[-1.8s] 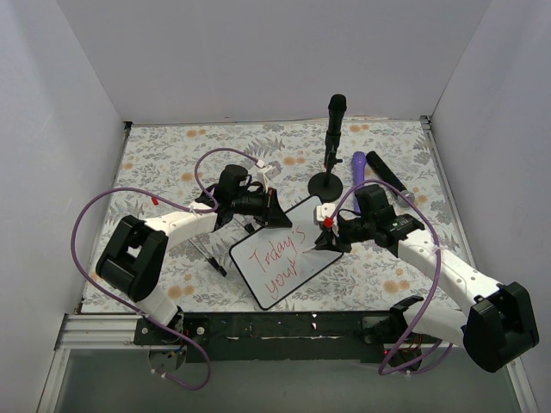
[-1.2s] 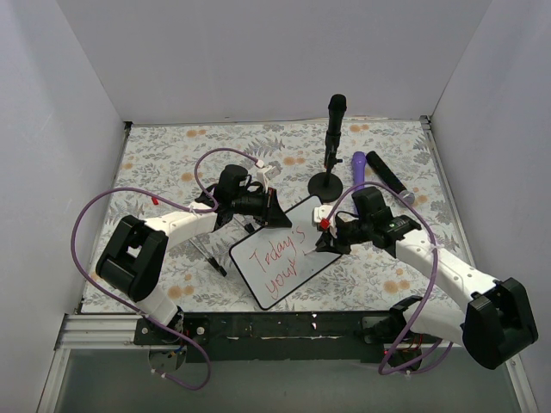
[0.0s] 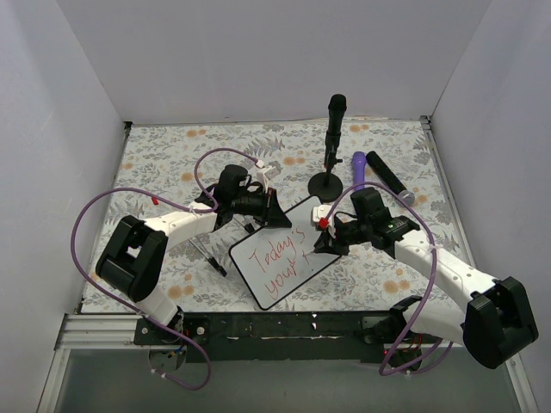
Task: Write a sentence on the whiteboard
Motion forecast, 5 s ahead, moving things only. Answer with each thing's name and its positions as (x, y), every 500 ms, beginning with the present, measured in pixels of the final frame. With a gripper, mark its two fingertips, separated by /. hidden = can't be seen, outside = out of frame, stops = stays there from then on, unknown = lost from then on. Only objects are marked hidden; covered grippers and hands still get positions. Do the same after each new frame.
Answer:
robot's right gripper: (314, 249)/(314, 247) (315, 251)/(315, 248) (314, 254)/(314, 251) (316, 265)/(316, 263) (316, 254)/(316, 252) (319, 257)/(319, 254) (320, 258)/(320, 256) (321, 249)/(321, 246) stops

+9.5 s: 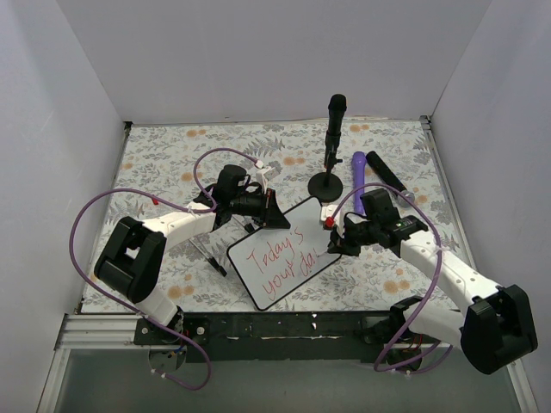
small whiteboard: (286, 252) (286, 252) (286, 252) (286, 252) (286, 252) (285, 253) (276, 243) (261, 229) (234, 215) (220, 213) (225, 214)
white marker with red tip: (331, 250) (332, 241) (335, 251) (336, 257) (333, 254) (343, 230) (354, 227) stops
robot's left gripper: (290, 225)/(291, 225) (290, 225)/(291, 225) (290, 225)/(291, 225) (290, 225)/(291, 225) (290, 225)/(291, 225) (289, 225)/(290, 226) (282, 218)/(283, 219) (270, 202)/(271, 203) (232, 185)/(234, 186) (226, 188)/(228, 189) (231, 192)/(232, 193)
robot's right gripper: (328, 249)/(328, 247) (328, 239)/(328, 237) (330, 249)/(330, 247) (332, 258)/(332, 256) (327, 255)/(328, 253) (339, 229)/(340, 226) (354, 225)/(354, 222) stops

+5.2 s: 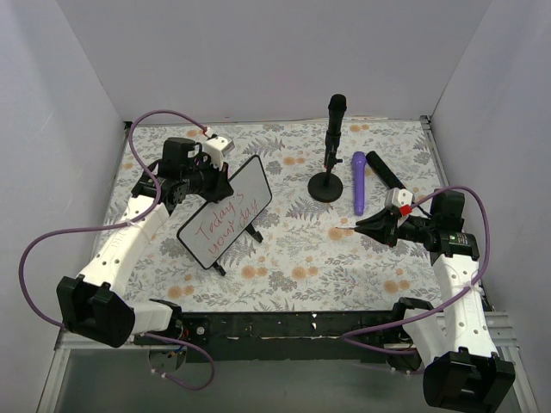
small whiteboard: (227, 214) (225, 218) (224, 222) (227, 223) (227, 222) (220, 228) (216, 229) stops
robot's left gripper: (233, 191)/(234, 191) (229, 194)/(230, 194) (230, 200)/(231, 201) (232, 197)/(234, 198) (227, 194)/(230, 195) (218, 200)/(223, 203) (209, 201)/(218, 206) (206, 202)/(219, 208) (204, 201)/(220, 208) (200, 203)/(220, 211) (197, 204)/(220, 212)

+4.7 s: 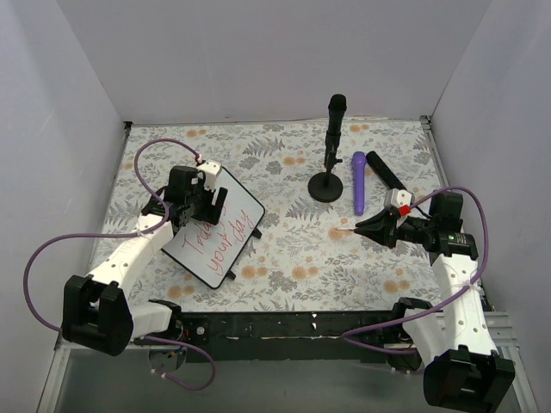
red marker cap: hidden hidden hidden (155, 200) (155, 200) (155, 200) (155, 200) (155, 200) (153, 196) (151, 189) (160, 178)
robot's left gripper: (199, 204)/(220, 212) (196, 204)/(219, 212) (191, 203)/(216, 210) (188, 198)/(215, 204) (160, 167)/(191, 162) (146, 191)/(163, 179) (147, 195)/(156, 190) (150, 202)/(157, 198) (151, 201)/(155, 199) (146, 187)/(150, 185) (153, 173)/(156, 171)

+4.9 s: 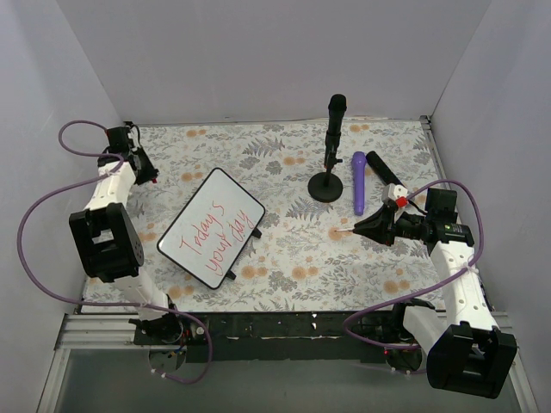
white marker with red tip: (356, 229) (356, 229) (361, 227) (365, 225) (365, 225) (360, 230) (335, 248) (328, 255) (326, 256) (324, 258) (323, 260)
red marker cap: (154, 180) (200, 162) (275, 194) (295, 267) (296, 270) (295, 271) (294, 273) (297, 272) stops
robot's left gripper: (151, 178)/(155, 176) (179, 152)/(182, 151) (272, 193)/(275, 194) (291, 264)/(294, 266) (288, 262)/(295, 268) (293, 268)/(295, 269) (294, 268)/(296, 270) (295, 269)/(297, 271) stops
robot's right gripper: (353, 227)/(354, 225) (353, 227)/(354, 225) (359, 225)/(359, 223) (364, 222)/(365, 220) (364, 222)/(365, 220) (358, 228)/(359, 226) (333, 245)/(333, 244) (324, 253)/(324, 253) (323, 253)/(324, 253) (321, 255)/(322, 255) (320, 257)/(321, 256)

